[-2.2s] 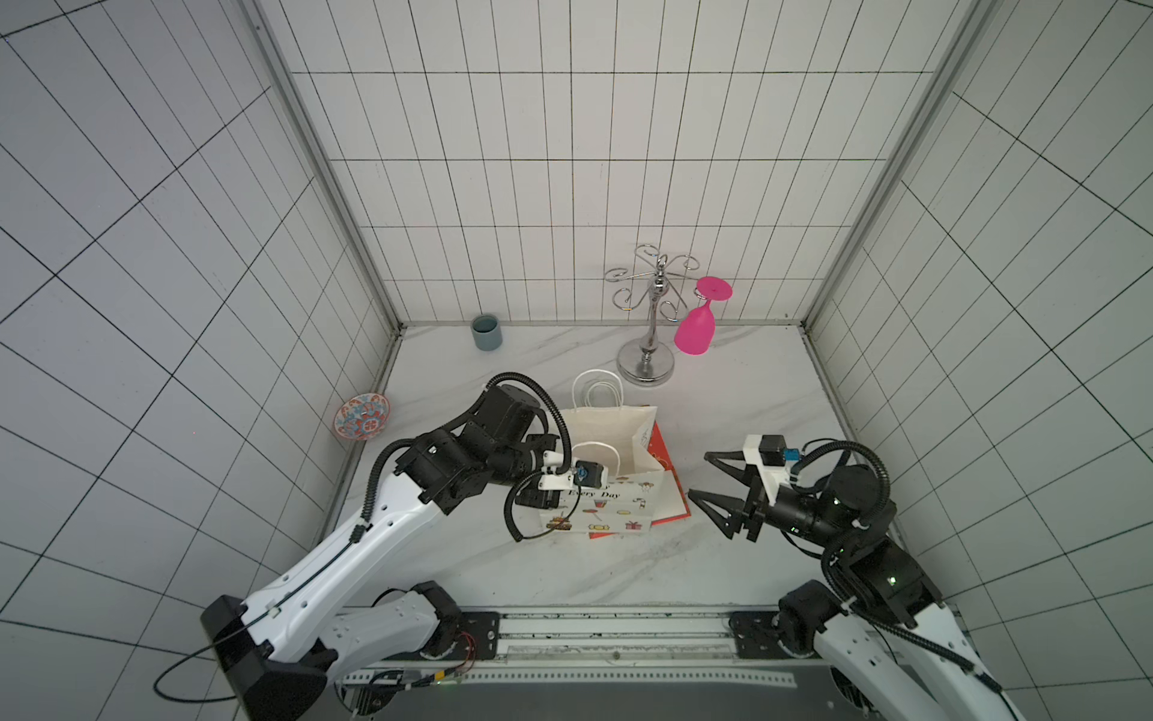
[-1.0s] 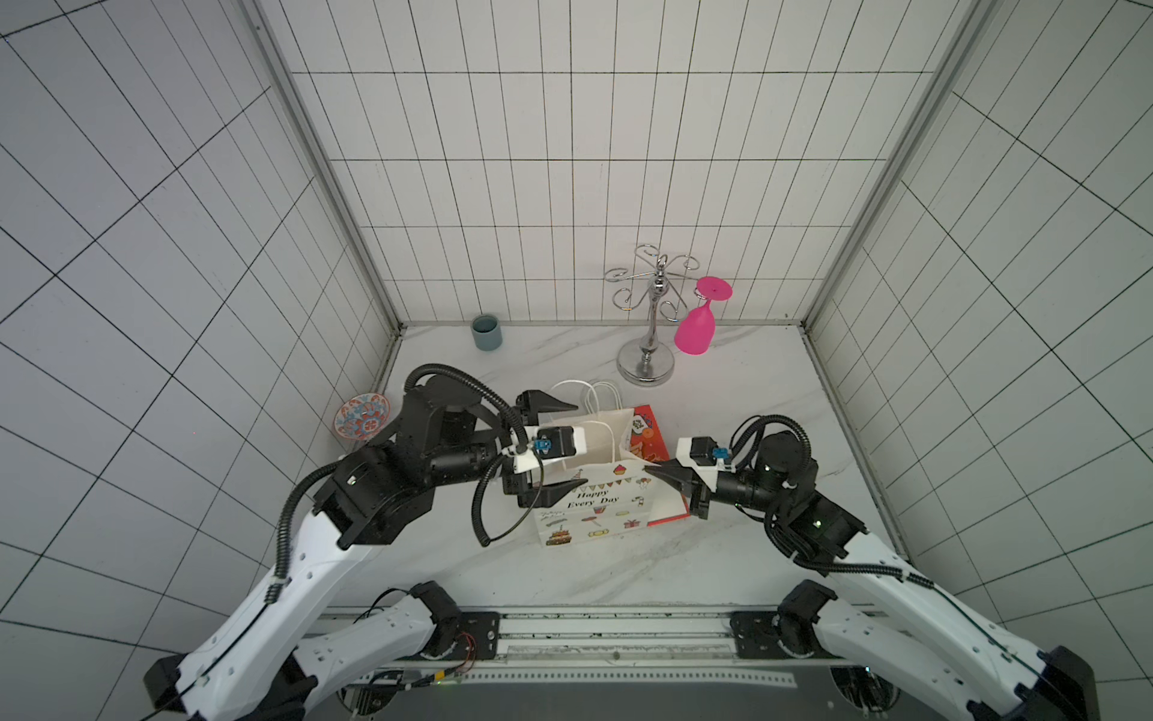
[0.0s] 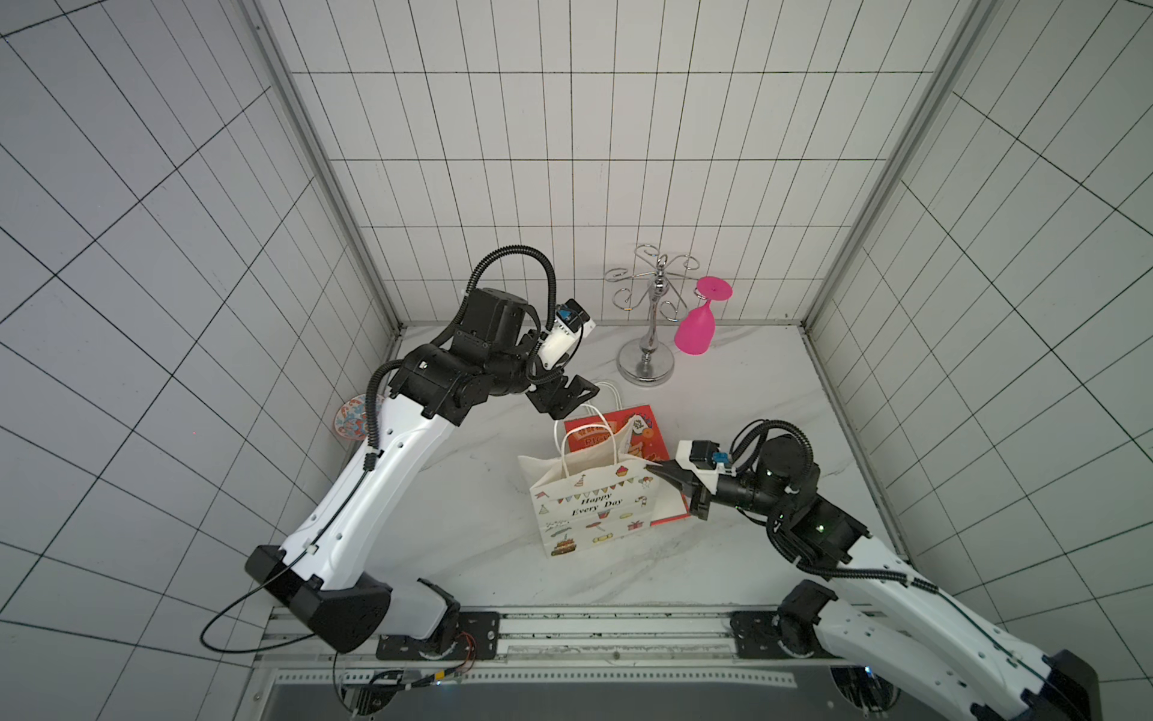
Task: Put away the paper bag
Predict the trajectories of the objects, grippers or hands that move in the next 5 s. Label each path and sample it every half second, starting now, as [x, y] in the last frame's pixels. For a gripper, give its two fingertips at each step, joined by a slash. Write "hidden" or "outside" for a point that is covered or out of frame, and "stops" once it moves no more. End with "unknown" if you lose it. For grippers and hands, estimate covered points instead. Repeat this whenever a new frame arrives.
white "Happy Every Day" paper bag: [591, 490] [591, 489] [591, 489] [591, 490] [591, 490] [596, 493] [597, 496] [594, 497] [595, 494] [605, 499] [619, 509]
left gripper: [587, 395]/[600, 388] [598, 419]/[613, 408] [599, 435]/[617, 425] [596, 446]/[615, 440] [588, 469]/[600, 453] [582, 479]/[592, 455] [580, 481]/[592, 455] [589, 476]/[595, 454] [568, 446]/[563, 422] [559, 450]/[550, 411] [574, 484]/[565, 426]
right gripper: [645, 467]/[649, 463] [644, 464]/[647, 461] [642, 463]/[646, 459] [640, 462]/[645, 458] [641, 479]/[653, 454] [639, 499]/[656, 452] [633, 502]/[648, 457] [629, 491]/[642, 464] [632, 477]/[639, 468] [645, 478]/[650, 473] [664, 487]/[669, 480]

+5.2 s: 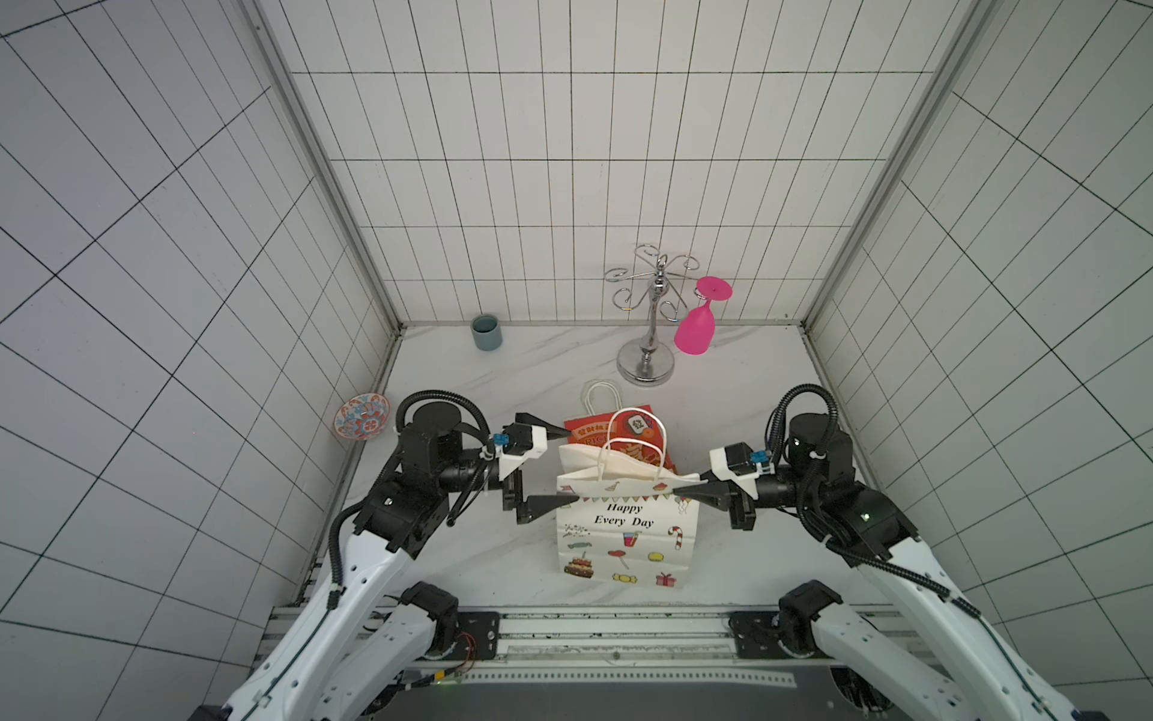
white "Happy Every Day" paper bag: [625, 514] [626, 509] [626, 501] [624, 496] [622, 487] [623, 490] stops
left gripper: [580, 497]/[571, 433] [582, 490]/[577, 459] [585, 478]/[582, 472] [585, 476]/[581, 471] [579, 457]/[575, 453] [580, 459]/[576, 456] [580, 466]/[574, 450] [580, 474]/[571, 443] [580, 481]/[568, 436] [580, 485]/[571, 440] [578, 461]/[575, 456]
right gripper: [672, 490]/[677, 483] [672, 483]/[676, 478] [672, 478]/[677, 473] [668, 484]/[674, 478] [656, 505]/[663, 499] [656, 500]/[663, 496] [659, 488]/[666, 484] [663, 475]/[669, 470] [667, 461]/[672, 456] stops

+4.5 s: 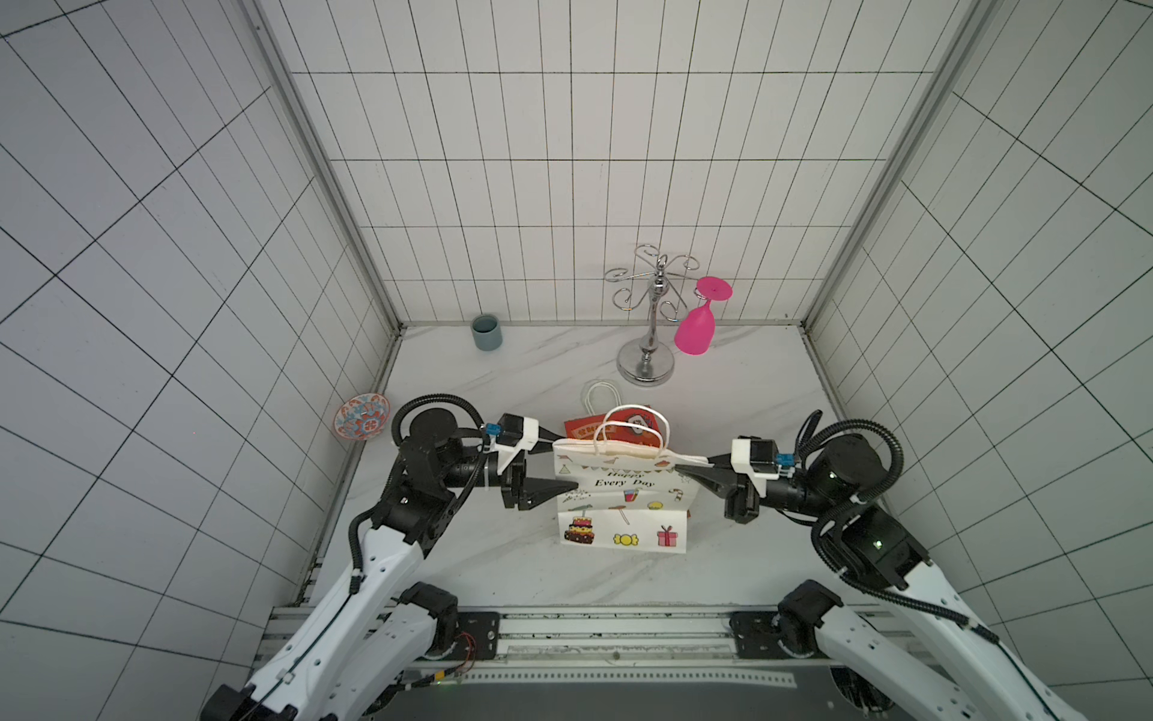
left gripper: [580, 485]/[571, 440] [578, 461]/[575, 456] [578, 474]/[571, 437] [582, 488]/[568, 438] [582, 495]/[566, 449] [584, 501]/[566, 453] [585, 498]/[570, 460] [586, 487]/[580, 483] stops

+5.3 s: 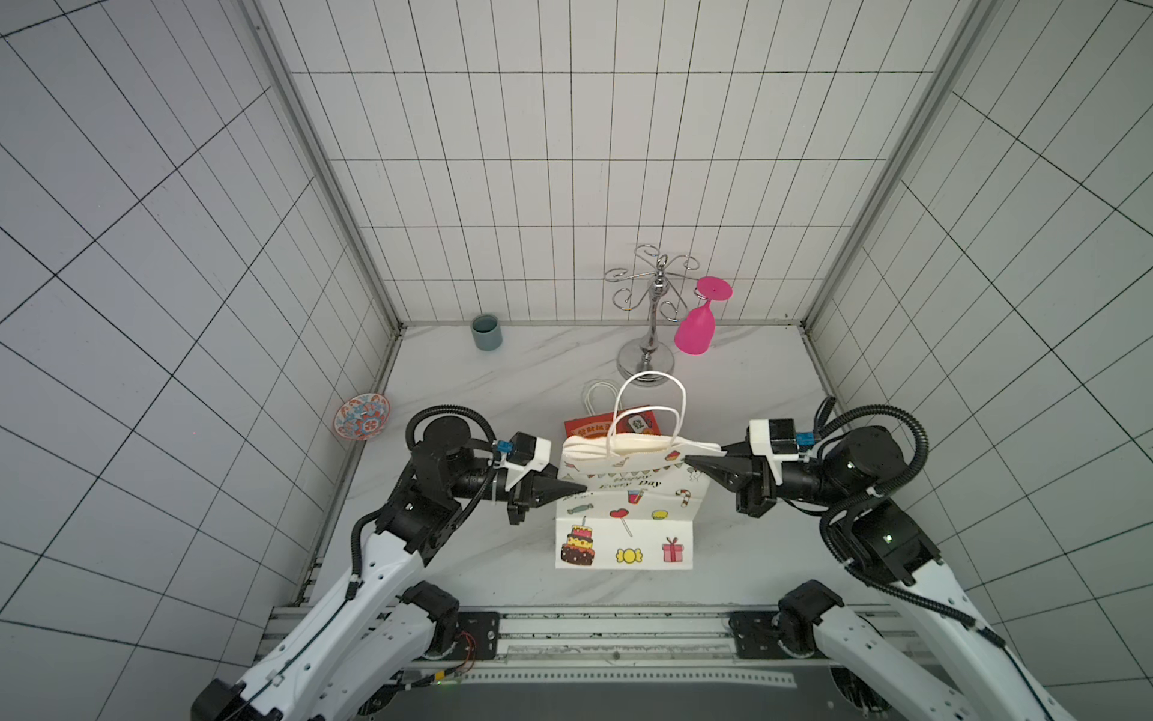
left gripper: [587, 488]/[582, 483] [586, 485]/[579, 476] [585, 492]/[575, 457] [584, 492]/[575, 451] [584, 488]/[577, 451] [590, 494]/[576, 452] [592, 482]/[587, 479] [588, 479]/[583, 476] [584, 476]/[579, 473] stops
right gripper: [683, 458]/[688, 454] [683, 461]/[688, 457] [681, 461]/[687, 458] [680, 463]/[685, 458] [679, 463]/[685, 458] [678, 462]/[683, 457] [682, 461]/[688, 457] [679, 475]/[685, 471] [676, 489]/[682, 486] [673, 493]/[679, 488] [686, 503]/[698, 473]

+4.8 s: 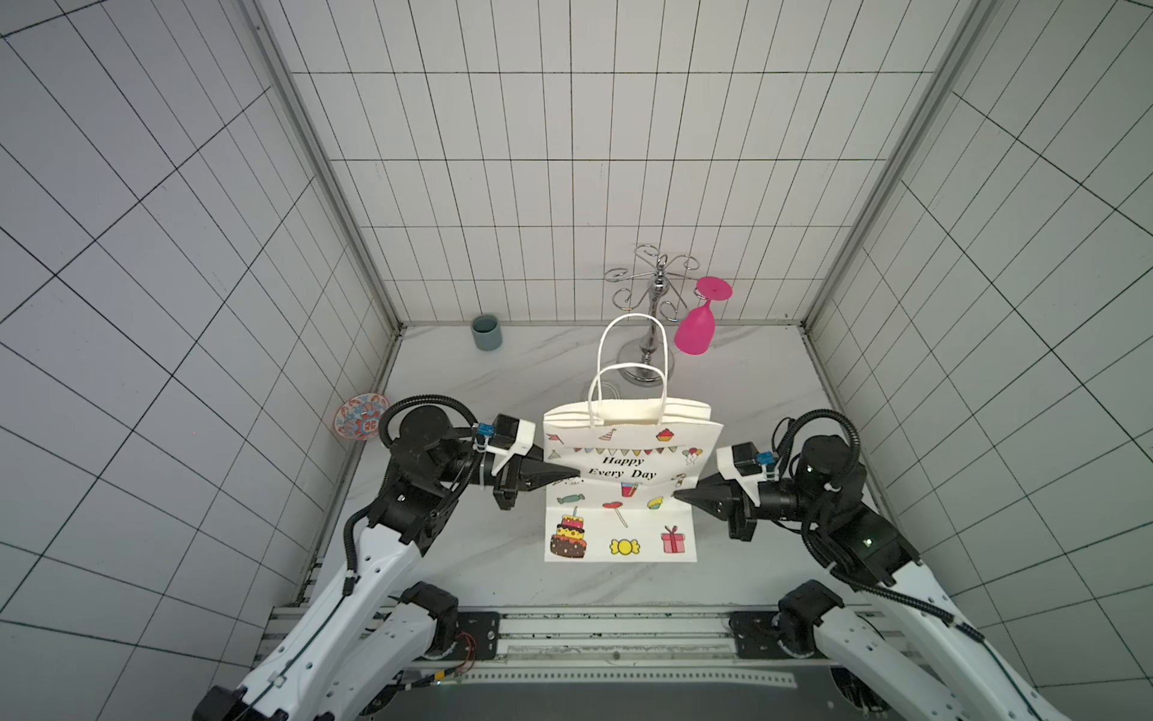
white "Happy Every Day" paper bag: [627, 474] [625, 461] [618, 438] [623, 445] [627, 448] [627, 458] [626, 459] [622, 455] [623, 446] [627, 442] [642, 428]
left gripper: [582, 472]/[576, 469] [579, 456]/[573, 452] [574, 437]/[568, 433] [576, 443]/[571, 440] [580, 449]/[575, 446] [581, 455]/[575, 451] [581, 457]/[575, 454] [579, 457]/[573, 454] [580, 451]/[575, 447] [579, 469]/[563, 440] [580, 491]/[565, 430]
right gripper: [672, 494]/[677, 488] [697, 500]/[707, 460] [705, 493]/[705, 447] [700, 511]/[698, 457] [697, 528]/[698, 470] [699, 525]/[697, 472] [690, 515]/[693, 480] [682, 498]/[689, 488] [667, 496]/[680, 485] [664, 482]/[672, 477] [677, 475]/[684, 471]

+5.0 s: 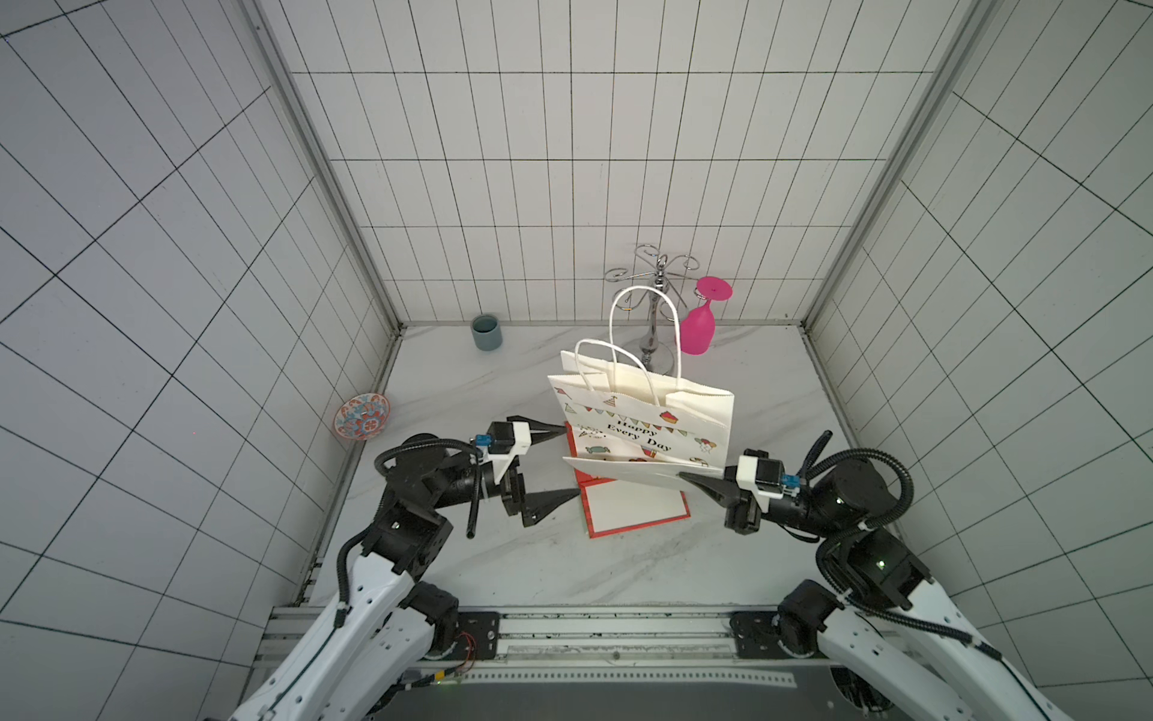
left gripper: [580, 492]/[566, 429] [585, 498]/[569, 446] [588, 490]/[578, 472] [598, 485]/[591, 479] [596, 478]/[589, 472] stops
right gripper: [677, 474]/[685, 470] [675, 480]/[682, 476] [671, 482]/[679, 478] [667, 480]/[675, 476] [669, 479]/[677, 475] [668, 479]/[677, 474] [663, 474]/[672, 470] [667, 469]/[675, 466] [670, 462]/[677, 459] [671, 454]/[679, 452] [672, 449]/[679, 447]

